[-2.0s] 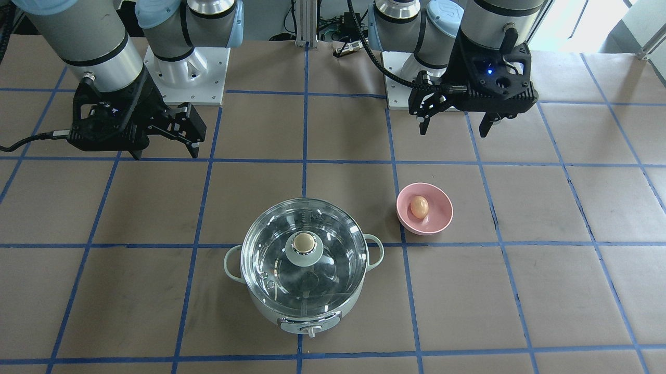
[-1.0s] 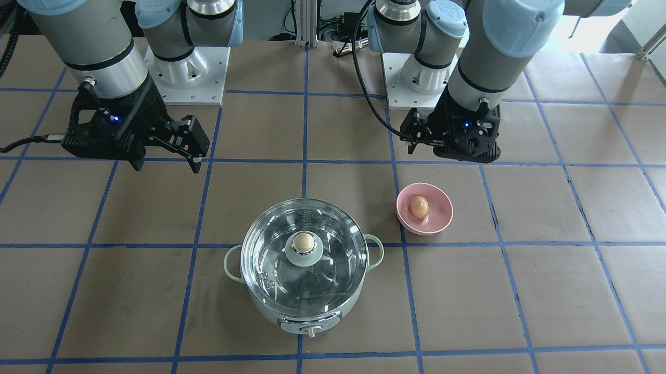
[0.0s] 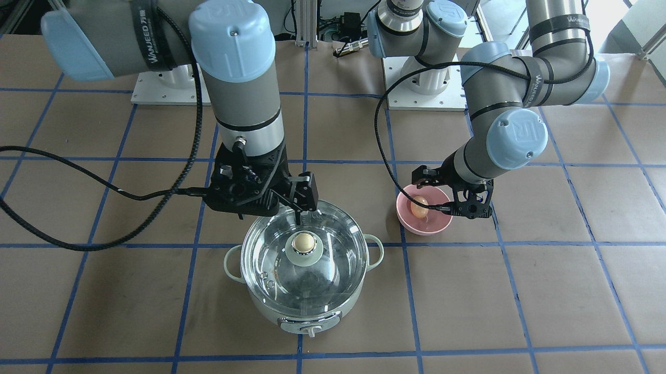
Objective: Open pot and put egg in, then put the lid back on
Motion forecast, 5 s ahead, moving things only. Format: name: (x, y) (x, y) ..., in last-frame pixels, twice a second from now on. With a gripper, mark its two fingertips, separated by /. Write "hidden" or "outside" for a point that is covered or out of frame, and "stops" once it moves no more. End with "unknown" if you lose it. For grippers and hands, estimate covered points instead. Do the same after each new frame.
glass pot lid with knob: (304, 258) (304, 258) (304, 258) (304, 258) (304, 258) (303, 256) (302, 252) (253, 235) (184, 211) (115, 187) (109, 184)
brown egg: (418, 207) (418, 207) (418, 207) (418, 207) (418, 207) (419, 206) (421, 206) (395, 216) (358, 231) (321, 245) hidden
robot's left gripper: (451, 190)/(416, 190) (447, 202)/(412, 203) (443, 208)/(409, 209) (439, 209)/(406, 210) (436, 210)/(405, 211) (429, 210)/(410, 211) (430, 212)/(413, 212) (438, 206)/(419, 207) (408, 219)/(385, 217) (336, 250)/(312, 246) (314, 264)/(292, 260)
robot's right gripper: (315, 238)/(265, 232) (328, 249)/(280, 244) (327, 250)/(282, 246) (325, 250)/(283, 246) (320, 249)/(286, 247) (317, 249)/(291, 246) (315, 241)/(290, 239) (271, 212)/(243, 210) (163, 181)/(131, 180) (119, 169)/(87, 168) (116, 164)/(84, 163)

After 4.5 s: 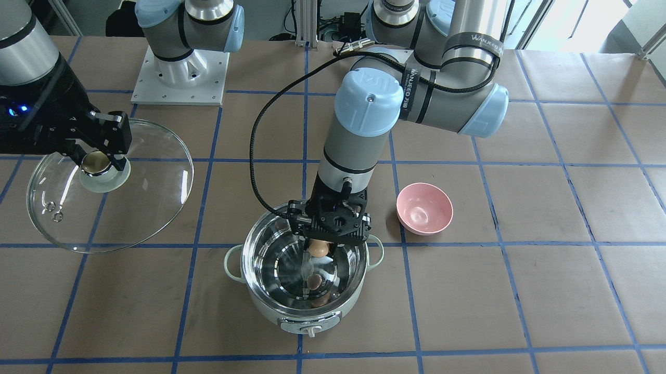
glass pot lid with knob: (110, 185) (109, 184) (107, 183) (106, 183) (108, 183) (115, 184) (129, 188) (144, 191) (221, 210) (269, 223) (287, 233)
brown egg: (318, 246) hidden hidden hidden hidden (302, 273) (306, 269) stops
robot's left gripper: (332, 251)/(308, 248) (314, 264)/(292, 260) (314, 268)/(293, 264) (314, 269)/(293, 265) (316, 270)/(290, 265) (324, 262)/(280, 254) (338, 209)/(290, 200) (367, 132)/(318, 124) (403, 120)/(353, 114) (455, 130)/(403, 124) (461, 127)/(409, 121)
robot's right gripper: (119, 168)/(88, 167) (116, 164)/(84, 163) (116, 164)/(84, 163) (116, 165)/(84, 164) (118, 166)/(87, 164) (120, 165)/(88, 164) (119, 164)/(87, 162) (150, 171)/(119, 169) (242, 194)/(214, 190) (296, 214)/(270, 209) (321, 228)/(296, 223)

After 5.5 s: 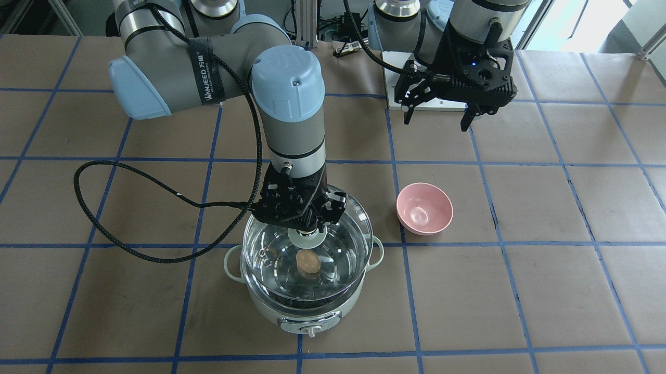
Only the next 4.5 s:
glass pot lid with knob: (307, 244) (303, 247) (303, 250) (303, 253) stops
brown egg: (308, 261) (305, 266) (305, 267) (305, 267) (305, 268) (304, 267) (300, 272) (296, 277) (287, 284) (278, 290)
robot's right gripper: (320, 232)/(295, 227) (315, 237)/(290, 232) (315, 242)/(291, 237) (317, 247)/(292, 242) (316, 247)/(292, 243) (314, 250)/(290, 245) (312, 251)/(288, 246) (321, 247)/(278, 237) (306, 206)/(258, 197) (228, 154)/(173, 150)

